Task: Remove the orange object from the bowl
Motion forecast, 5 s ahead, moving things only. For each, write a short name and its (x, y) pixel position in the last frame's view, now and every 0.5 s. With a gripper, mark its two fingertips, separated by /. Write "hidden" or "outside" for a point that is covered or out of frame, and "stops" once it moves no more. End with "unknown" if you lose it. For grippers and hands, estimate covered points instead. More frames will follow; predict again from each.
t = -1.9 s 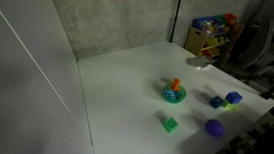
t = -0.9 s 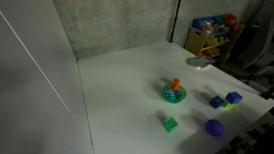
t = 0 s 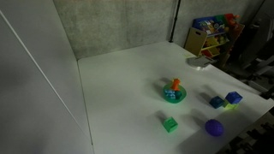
gripper: (258, 57)/(253, 65) (237, 64)/(231, 71) (219, 77)/(211, 82) (208, 78)/(199, 82) (199, 78)/(190, 81) (191, 79)/(183, 84) (184, 80)/(176, 84) (183, 81)/(174, 85) (182, 78)/(173, 82) (183, 79)/(173, 83) (181, 82)/(175, 85)

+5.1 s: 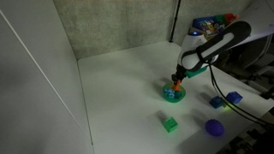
orange toy figure: (177, 86) (176, 81) (182, 75) (192, 71) (203, 71) (214, 77) (220, 85) (223, 89) (219, 89) (208, 89) (199, 88)
gripper: (180, 82)/(175, 84) (178, 79)/(175, 80) (184, 73)/(181, 74) (195, 69)/(192, 70) (206, 69)/(203, 70) (216, 75)/(214, 76) (222, 83)/(220, 84) (225, 86)/(223, 88) (220, 87)/(219, 89) (209, 86)/(207, 88) (199, 86)/(197, 88)

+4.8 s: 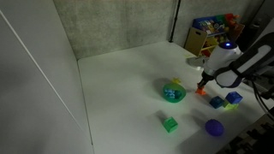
orange toy figure: (201, 89) (196, 85) (200, 90) stops
gripper: (202, 87)/(200, 89) (198, 83)/(196, 85) (202, 84)/(198, 87) (204, 83)/(197, 90) (209, 78)/(201, 85) (216, 73)/(207, 79) (225, 69)/(215, 75) (238, 61)/(227, 65) (247, 43)/(235, 46) (251, 33)/(239, 36) (251, 33)/(239, 35)

